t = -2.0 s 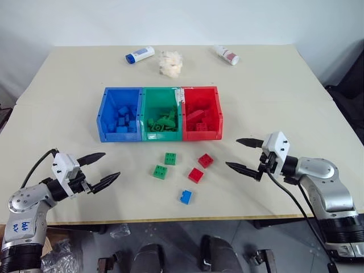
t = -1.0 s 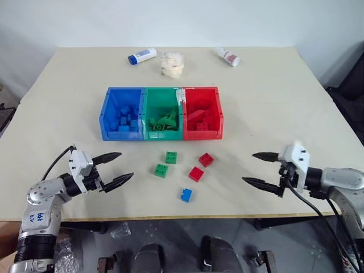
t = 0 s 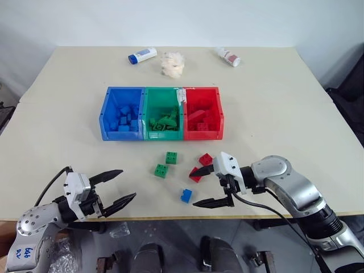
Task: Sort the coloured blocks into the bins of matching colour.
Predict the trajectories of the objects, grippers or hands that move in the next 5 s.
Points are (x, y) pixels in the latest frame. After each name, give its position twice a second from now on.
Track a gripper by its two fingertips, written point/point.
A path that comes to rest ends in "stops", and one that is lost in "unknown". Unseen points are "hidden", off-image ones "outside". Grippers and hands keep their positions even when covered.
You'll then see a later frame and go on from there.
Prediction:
red block: (206, 160) (207, 160) (205, 159) (204, 150) (201, 134) (195, 123) (193, 120) stops
red block: (196, 175) (197, 175) (195, 174) (193, 174) (192, 174) (192, 174) (193, 174) (193, 173) (193, 173) (196, 155) (201, 126)
left gripper: (123, 171)/(136, 193) (126, 168)/(138, 191) (128, 165)/(141, 188) (129, 161)/(141, 185) (133, 153)/(143, 177) (140, 150)/(149, 173) (144, 151)/(153, 174) (143, 156)/(151, 179) (142, 161)/(150, 184) (142, 161)/(151, 184) (144, 159)/(152, 183)
right gripper: (189, 176)/(192, 204) (203, 143)/(197, 164) (202, 149)/(196, 165) (203, 144)/(196, 154) (209, 133)/(200, 145) (220, 134)/(210, 153) (230, 146)/(220, 168) (213, 152)/(205, 174) (196, 158)/(190, 180) (197, 146)/(190, 164) (205, 122)/(195, 133)

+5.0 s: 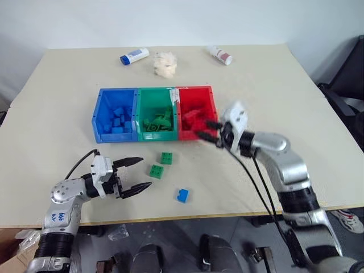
red block: (201, 126) (206, 116) (207, 117) (209, 117) (210, 117) (212, 117) (212, 117) (212, 117) (211, 117) (209, 117) (208, 117)
blue block: (183, 196) (183, 197) (183, 196) (184, 195) (185, 195) (186, 195) (181, 185) (153, 140) (123, 120) (116, 126) (113, 127)
left gripper: (144, 159)/(152, 183) (147, 156)/(155, 180) (146, 158)/(153, 182) (162, 166)/(168, 192) (179, 174)/(183, 202) (195, 182)/(196, 209) (190, 178)/(193, 192) (157, 129)/(167, 141) (126, 106)/(143, 120) (120, 132)/(137, 151) (101, 169)/(113, 191)
right gripper: (205, 122)/(195, 133) (211, 100)/(193, 117) (223, 146)/(214, 168) (228, 150)/(220, 173) (233, 155)/(225, 179) (239, 158)/(231, 182) (239, 156)/(231, 180) (236, 142)/(227, 165) (229, 126)/(219, 149) (229, 128)/(219, 150) (226, 129)/(218, 151)

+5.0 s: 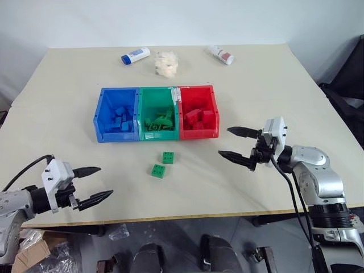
green block: (158, 171) (157, 172) (159, 169) (159, 110) (168, 122) stops
green block: (168, 158) (167, 158) (168, 158) (171, 155) (170, 155) (168, 156) (168, 156) (168, 156) (175, 157) (167, 126) (165, 114)
left gripper: (101, 169)/(113, 191) (158, 162)/(167, 183) (161, 163)/(167, 176) (156, 105)/(169, 114) (152, 107)/(167, 127) (120, 163)/(131, 186) (129, 162)/(141, 184) (166, 148)/(176, 167) (175, 150)/(181, 162) (163, 113)/(173, 128) (157, 93)/(171, 110)
right gripper: (226, 129)/(218, 151) (225, 132)/(216, 154) (230, 131)/(220, 154) (233, 130)/(221, 151) (235, 132)/(224, 154) (227, 131)/(218, 153) (224, 139)/(219, 163) (225, 150)/(221, 175) (230, 150)/(223, 174) (234, 140)/(225, 163) (234, 133)/(224, 156)

